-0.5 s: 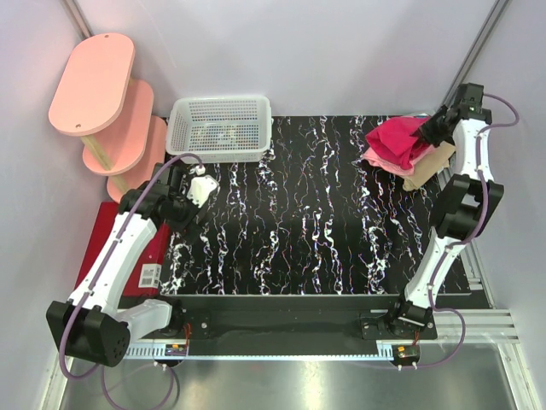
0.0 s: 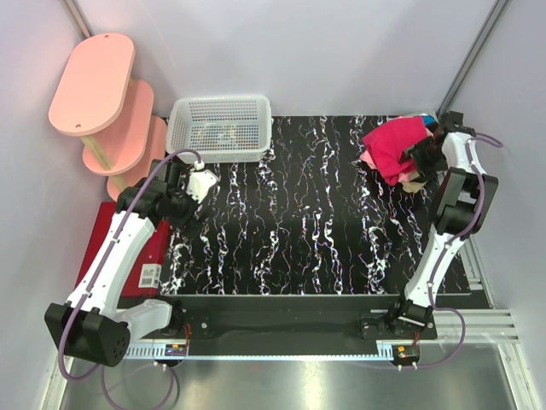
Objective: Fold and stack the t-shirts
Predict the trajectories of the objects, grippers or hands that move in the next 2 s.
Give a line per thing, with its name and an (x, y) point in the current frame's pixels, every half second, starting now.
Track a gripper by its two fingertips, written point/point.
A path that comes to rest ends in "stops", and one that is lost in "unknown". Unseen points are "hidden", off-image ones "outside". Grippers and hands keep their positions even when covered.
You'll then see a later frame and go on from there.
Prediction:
robot's right gripper: (401, 164)/(412, 181) (415, 110)/(426, 132) (386, 131)/(393, 150) (397, 116)/(401, 136) (395, 115)/(398, 135)

